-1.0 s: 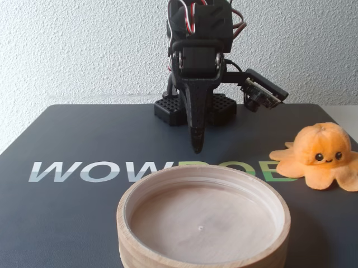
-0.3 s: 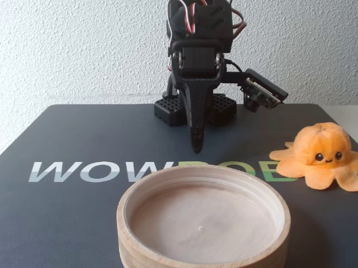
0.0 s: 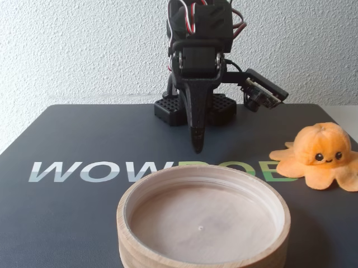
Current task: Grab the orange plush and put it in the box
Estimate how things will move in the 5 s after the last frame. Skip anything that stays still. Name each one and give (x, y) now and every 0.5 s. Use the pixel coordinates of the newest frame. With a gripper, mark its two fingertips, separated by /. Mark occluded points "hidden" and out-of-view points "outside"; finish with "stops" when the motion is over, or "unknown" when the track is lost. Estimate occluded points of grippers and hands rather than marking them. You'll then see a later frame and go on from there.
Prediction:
orange octopus plush: (321, 157) (321, 157) (321, 157) (321, 157) (321, 157) (320, 156) (310, 151) (263, 140) (217, 128) (195, 148) (201, 218)
black robot gripper: (197, 150)/(197, 153) outside outside outside outside (340, 113)/(357, 102) (309, 136)/(346, 144) (263, 135)/(286, 144) (218, 134)/(226, 145) (198, 138)/(203, 151) (219, 122)/(231, 130)

